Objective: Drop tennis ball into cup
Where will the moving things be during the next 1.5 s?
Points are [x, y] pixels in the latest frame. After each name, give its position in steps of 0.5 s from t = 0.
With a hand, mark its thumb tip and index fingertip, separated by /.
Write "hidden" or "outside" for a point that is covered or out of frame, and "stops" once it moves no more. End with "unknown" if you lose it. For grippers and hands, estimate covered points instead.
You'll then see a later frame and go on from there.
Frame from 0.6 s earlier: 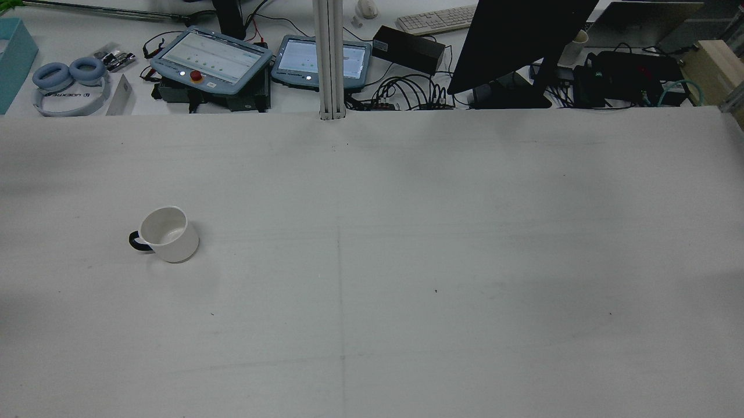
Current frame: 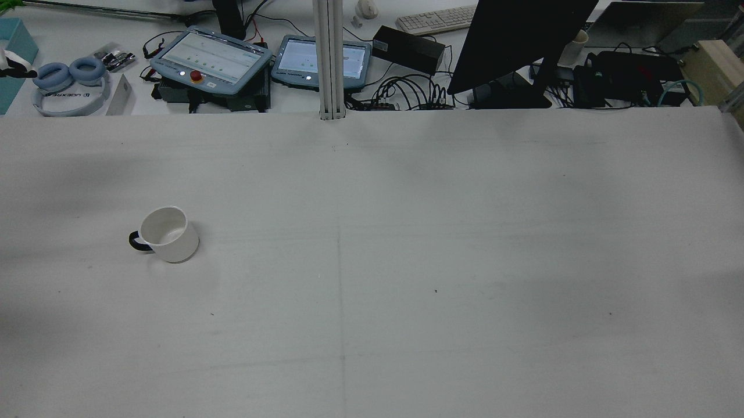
yellow-green tennis ball: hidden [93, 144] [137, 178] [152, 196]
black and white robot hand: outside [99, 164]/[144, 154] [141, 197]/[180, 184] [162, 208]/[189, 175]

